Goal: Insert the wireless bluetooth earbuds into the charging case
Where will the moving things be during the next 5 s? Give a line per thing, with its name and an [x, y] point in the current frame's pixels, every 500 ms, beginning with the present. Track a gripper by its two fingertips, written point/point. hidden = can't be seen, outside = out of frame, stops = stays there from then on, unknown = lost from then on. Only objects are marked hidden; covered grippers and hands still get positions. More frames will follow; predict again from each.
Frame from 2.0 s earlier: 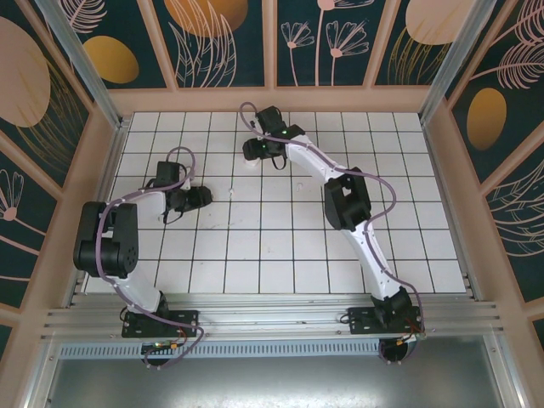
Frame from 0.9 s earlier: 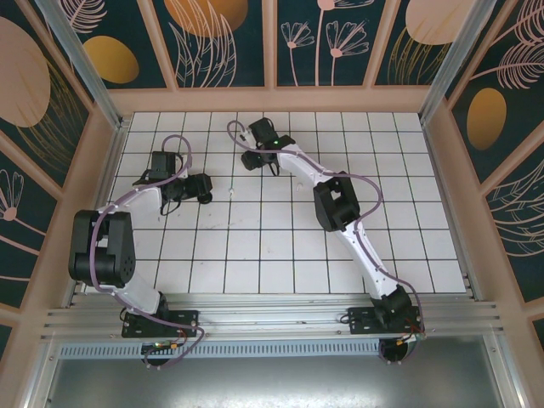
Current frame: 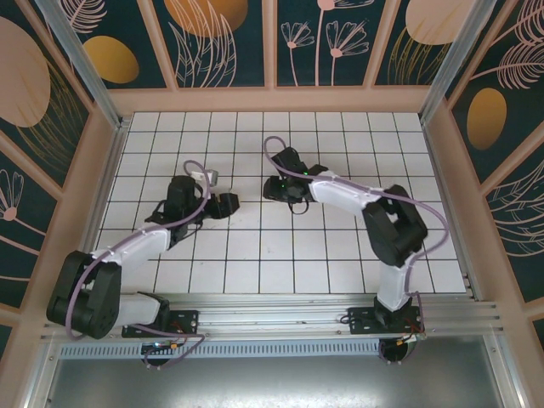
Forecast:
white charging case: hidden hidden hidden hidden hidden [268, 160] [269, 161] [271, 161] [271, 159] [272, 168] [272, 172]
robot's left gripper: [226, 199]/[238, 198] [257, 181]/[267, 189] [264, 166]/[272, 172] [271, 163]/[274, 165] [271, 162]/[274, 164] [266, 162]/[268, 164] [268, 166]/[268, 167] [267, 165]/[267, 166] [268, 164]/[268, 166] [267, 165]/[268, 176] [260, 163]/[269, 179]
robot's right gripper: [270, 192]/[281, 194] [264, 160]/[273, 166] [266, 155]/[275, 162] [269, 154]/[278, 161] [267, 153]/[278, 161] [280, 140]/[293, 146] [285, 153]/[292, 154] [278, 160]/[281, 159] [275, 165]/[276, 164] [276, 173]/[277, 172] [277, 176]/[278, 174]

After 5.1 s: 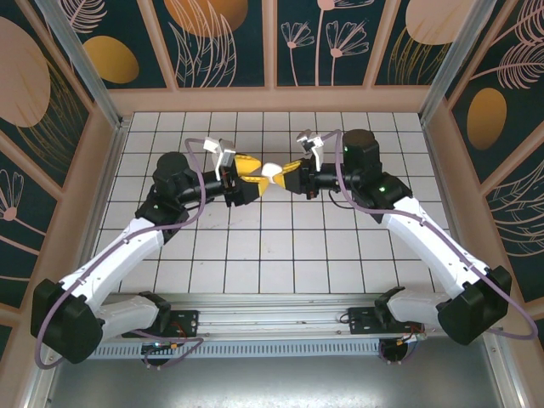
white charging case: [272, 173] [272, 177] [272, 177] [271, 177] [267, 177] [263, 177] [262, 179] [265, 185] [259, 194] [256, 203] [255, 202]
robot's left gripper: [260, 164]/[268, 180] [266, 171]/[270, 184] [270, 178]/[271, 182] [269, 183]/[269, 185] [267, 182]/[268, 184] [262, 180]/[263, 182] [260, 180]/[261, 182] [264, 190]/[265, 193] [256, 195]/[257, 198] [255, 206]/[256, 209] [251, 203]/[253, 206]
robot's right gripper: [277, 177]/[278, 175] [277, 181]/[278, 179] [277, 182]/[278, 179] [275, 182]/[279, 172] [272, 182]/[277, 173] [268, 177]/[274, 172] [267, 174]/[274, 171] [283, 159]/[292, 158] [301, 172]/[310, 174] [305, 184]/[310, 186] [304, 183]/[312, 185]

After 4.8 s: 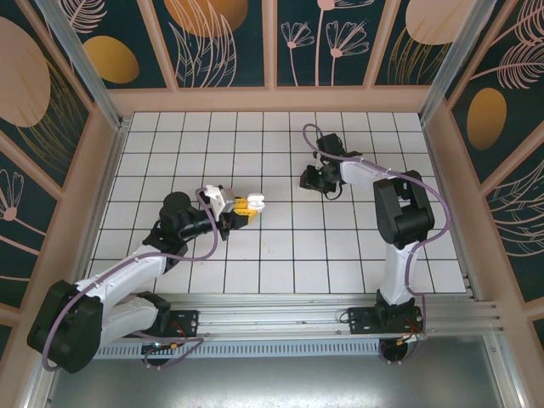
robot's right gripper: [304, 185]/[312, 187] [303, 183]/[310, 185] [302, 185]/[308, 187] [298, 183]/[305, 185] [296, 182]/[303, 184] [295, 184]/[298, 185] [292, 191]/[298, 192] [290, 195]/[297, 196] [297, 186]/[304, 189] [297, 190]/[303, 192] [293, 191]/[299, 192]

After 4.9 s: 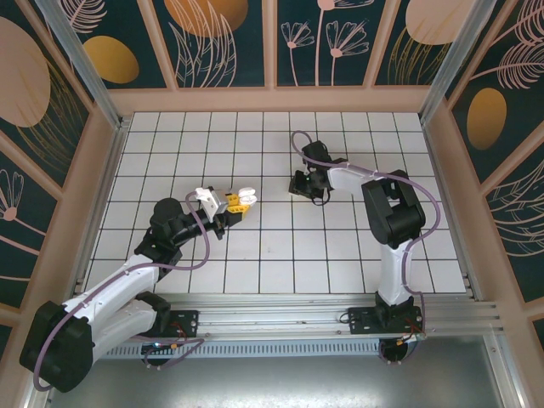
robot's right gripper: [293, 190]/[300, 192] [293, 190]/[299, 192] [287, 184]/[294, 185] [284, 190]/[292, 189] [288, 194]/[295, 192] [286, 196]/[293, 195] [286, 195]/[294, 195] [283, 186]/[292, 184] [284, 196]/[291, 193] stops

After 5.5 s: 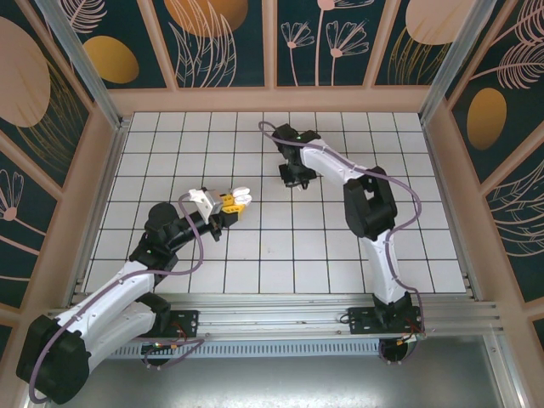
white charging case: [241, 196] [250, 184] [258, 172] [265, 162] [264, 161] [264, 160] [264, 160] [261, 160] [250, 167] [237, 177] [227, 184]
robot's left gripper: [240, 200]/[242, 204] [251, 193]/[253, 196] [261, 170]/[264, 173] [264, 167]/[267, 170] [264, 165]/[267, 168] [264, 163]/[267, 166] [265, 165]/[267, 168] [264, 165]/[266, 167] [260, 163]/[262, 166] [243, 176]/[245, 180] [223, 191]/[226, 194]
robot's right gripper: [296, 183]/[299, 182] [289, 148]/[292, 148] [284, 138]/[288, 139] [277, 143]/[280, 145] [270, 147]/[273, 148] [268, 149]/[271, 150] [268, 153]/[273, 154] [261, 154]/[274, 155] [262, 143]/[278, 145] [277, 142]/[289, 144] [230, 173]/[238, 173]

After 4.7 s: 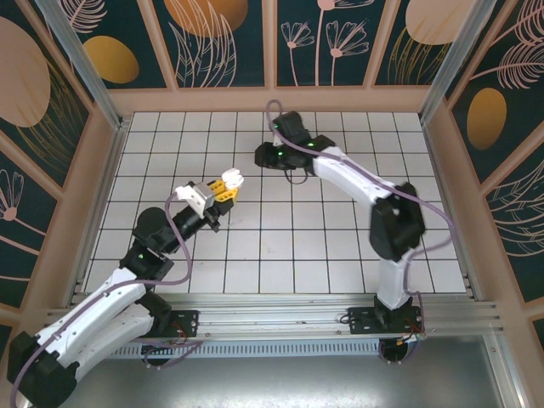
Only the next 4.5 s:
white charging case: [232, 180] [224, 187] [223, 190] [222, 192] [222, 192] [223, 194] [233, 195] [245, 196] [256, 180] [256, 178]
robot's left gripper: [232, 184]/[235, 187] [222, 194]/[225, 196] [222, 196]/[225, 199] [222, 196]/[225, 199] [221, 197]/[224, 199] [222, 199]/[225, 201] [229, 201]/[231, 203] [243, 199]/[246, 202] [256, 184]/[258, 186] [257, 181]/[259, 183]
robot's right gripper: [258, 159]/[268, 160] [225, 183]/[233, 183] [228, 187]/[235, 187] [229, 192]/[237, 193] [228, 191]/[235, 191] [234, 191]/[237, 191] [258, 186]/[261, 185] [277, 159]/[280, 158] [266, 153]/[270, 152] [257, 163]/[261, 161]

